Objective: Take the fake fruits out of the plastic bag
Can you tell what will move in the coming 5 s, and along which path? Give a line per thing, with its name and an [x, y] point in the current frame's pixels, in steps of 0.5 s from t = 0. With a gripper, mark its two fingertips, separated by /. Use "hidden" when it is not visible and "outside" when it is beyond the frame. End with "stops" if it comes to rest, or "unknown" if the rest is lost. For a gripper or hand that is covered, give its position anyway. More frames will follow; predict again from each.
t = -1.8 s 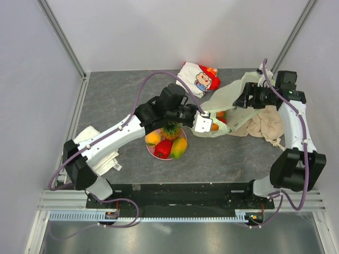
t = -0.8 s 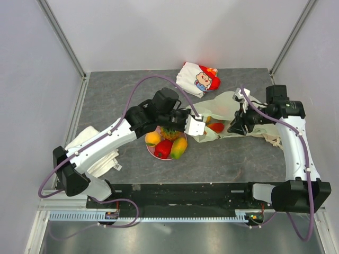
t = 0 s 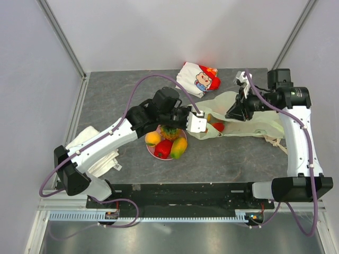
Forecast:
pale green plastic bag: [236, 117] [233, 116] [223, 112] [220, 107] [211, 104] [208, 100] [207, 101] [207, 101] [210, 101] [215, 101] [216, 102]
fake peach: [208, 119] [210, 117] [209, 117] [208, 113] [205, 107] [204, 104] [215, 103] [223, 94] hidden hidden hidden
red-orange fake mango: [216, 127] [215, 126] [213, 124] [211, 122] [210, 120] [209, 117] hidden [208, 117] [208, 118] [210, 120] [210, 121]
robot's left gripper: [198, 120]/[198, 120] [198, 117]/[198, 117] [196, 121]/[196, 121] [195, 119]/[195, 119] [195, 119]/[195, 119] [194, 116]/[194, 116] [192, 110]/[192, 110] [191, 90]/[194, 105] [138, 80]/[151, 95] [112, 93]/[128, 106] [106, 96]/[123, 105]
robot's right gripper: [225, 115]/[226, 113] [221, 129]/[221, 129] [216, 116]/[223, 112] [207, 114]/[218, 108] [196, 113]/[208, 107] [193, 102]/[203, 98] [207, 98]/[217, 92] [216, 105]/[225, 96] [180, 108]/[185, 90] [152, 155]/[146, 139] [159, 156]/[152, 142]

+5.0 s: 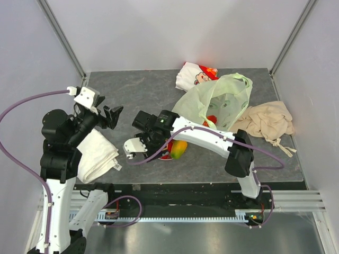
pale green plastic bag: [216, 102] [216, 102] [216, 102] [216, 102] [216, 102] [214, 104] [211, 110] [216, 109] [217, 110] [221, 112] [221, 111]
robot's left gripper: [106, 96]/[123, 105] [107, 94]/[123, 103] [111, 94]/[127, 103] [115, 94]/[130, 103] [118, 93]/[132, 101] [118, 92]/[132, 101] [160, 88]/[168, 102] [214, 114]/[212, 132] [205, 129]/[205, 129] [194, 131]/[194, 131] [192, 130]/[192, 130]
robot's right gripper: [159, 156]/[153, 142] [157, 152]/[150, 139] [161, 148]/[154, 136] [161, 149]/[152, 133] [157, 148]/[148, 131] [148, 144]/[143, 125] [205, 83]/[223, 67] [220, 102]/[232, 95] [215, 118]/[222, 113] [207, 127]/[217, 119] [211, 123]/[215, 120]

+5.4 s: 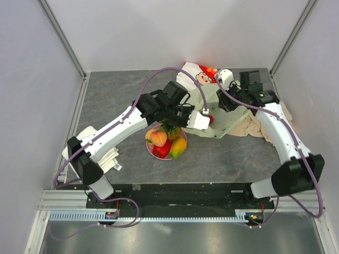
pale green plastic bag: [217, 111] [220, 112] [216, 110] [213, 107] [213, 107] [214, 106] [210, 102] [205, 96] [205, 96] [208, 99] [213, 99]
red-orange fake mango: [207, 119] [204, 120] [204, 118] [200, 114] [203, 116] [203, 116] [202, 114] [200, 111] hidden [195, 108] [197, 110]
small yellow fake citrus: hidden hidden hidden hidden hidden hidden hidden hidden [212, 96] [208, 108] [210, 109]
robot's left gripper: [192, 123]/[192, 123] [188, 128]/[188, 128] [186, 129]/[186, 129] [186, 131]/[186, 131] [186, 125]/[186, 125] [185, 124]/[185, 124] [185, 123]/[185, 123] [184, 120]/[184, 120] [187, 113]/[187, 113] [187, 120]/[187, 120] [186, 133]/[186, 133]
robot's right gripper: [218, 106]/[222, 103] [208, 124]/[214, 117] [201, 124]/[212, 115] [202, 118]/[208, 113] [213, 108]/[219, 102] [202, 119]/[209, 113] [183, 107]/[193, 102] [180, 106]/[186, 104] [207, 92]/[214, 88] [201, 109]/[208, 107] [206, 108]/[219, 105]

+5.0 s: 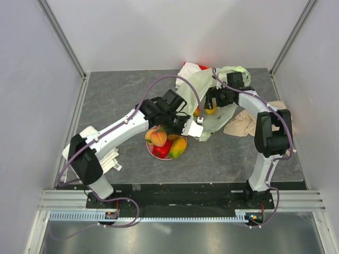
pale green plastic bag: [213, 99] [204, 99] [200, 98] [202, 99] [202, 99] [210, 100] [214, 104] [219, 113] stops
red-orange fake mango: [197, 111] [194, 108] [195, 110] [200, 108] [201, 112] hidden hidden [170, 144] stops
small yellow fake citrus: [210, 108] [203, 105] [204, 105] hidden hidden hidden hidden hidden hidden hidden hidden
robot's left gripper: [186, 133]/[186, 133] [186, 130]/[186, 130] [185, 129]/[185, 129] [184, 110]/[184, 114] [170, 85]/[176, 102] [143, 69]/[154, 87] [137, 74]/[148, 89] [136, 75]/[146, 90] [138, 76]/[148, 91] [140, 79]/[149, 93] [141, 89]/[149, 102]
robot's right gripper: [205, 108]/[217, 104] [185, 107]/[196, 101] [187, 109]/[194, 105] [202, 90]/[210, 86] [197, 122]/[201, 110] [183, 166]/[176, 155] [181, 159]/[172, 150] [180, 150]/[172, 143] [179, 151]/[170, 142] [178, 150]/[166, 138] [182, 151]/[169, 137]

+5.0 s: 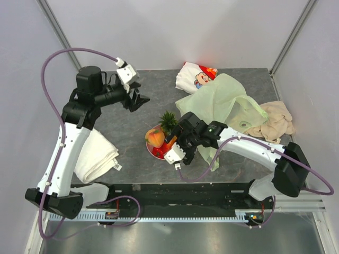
pale green plastic bag: [220, 113] [220, 113] [220, 113] [220, 112] [220, 110] [228, 110] [227, 109] [220, 112] [222, 109] [224, 108] [220, 107]
robot's left gripper: [141, 85]/[150, 98] [138, 113]/[146, 125] [203, 115]/[201, 133] [219, 144]/[207, 154] [216, 157]/[216, 157] [216, 128]/[216, 128] [213, 132]/[213, 132] [213, 133]/[213, 133] [213, 126]/[213, 126] stops
robot's right gripper: [181, 151]/[169, 137] [188, 135]/[185, 116] [238, 109]/[253, 103] [229, 124]/[239, 125] [228, 119]/[237, 121] [252, 124]/[263, 129] [238, 116]/[244, 111] [241, 114]/[249, 105] [240, 107]/[248, 98] [212, 111]/[223, 103] [201, 115]/[212, 107]

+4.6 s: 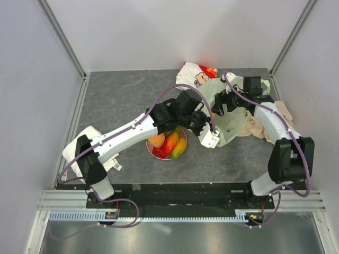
pale green plastic bag: [224, 108] [219, 107] [217, 105] [215, 104] [214, 103] [219, 110] [225, 117] stops
fake peach: [156, 139] [156, 139] [156, 139] [156, 139] [156, 139] [156, 139] [156, 139] [156, 139] [155, 140] [138, 155] [123, 170]
small yellow fake citrus: [212, 113] hidden hidden hidden [222, 91] hidden hidden hidden hidden [157, 140] [157, 140]
robot's left gripper: [213, 125]/[213, 125] [214, 125]/[214, 125] [214, 125]/[214, 125] [213, 110]/[213, 110] [197, 85]/[200, 108] [110, 89]/[130, 103] [95, 106]/[116, 115] [97, 107]/[118, 116] [101, 107]/[120, 117] [105, 109]/[123, 119] [110, 130]/[126, 136]
robot's right gripper: [211, 111]/[222, 102] [200, 115]/[211, 107] [202, 119]/[209, 113] [214, 99]/[222, 93] [214, 97]/[222, 87] [167, 139]/[167, 126] [166, 142]/[165, 130] [168, 142]/[167, 131] [169, 142]/[167, 129] stops

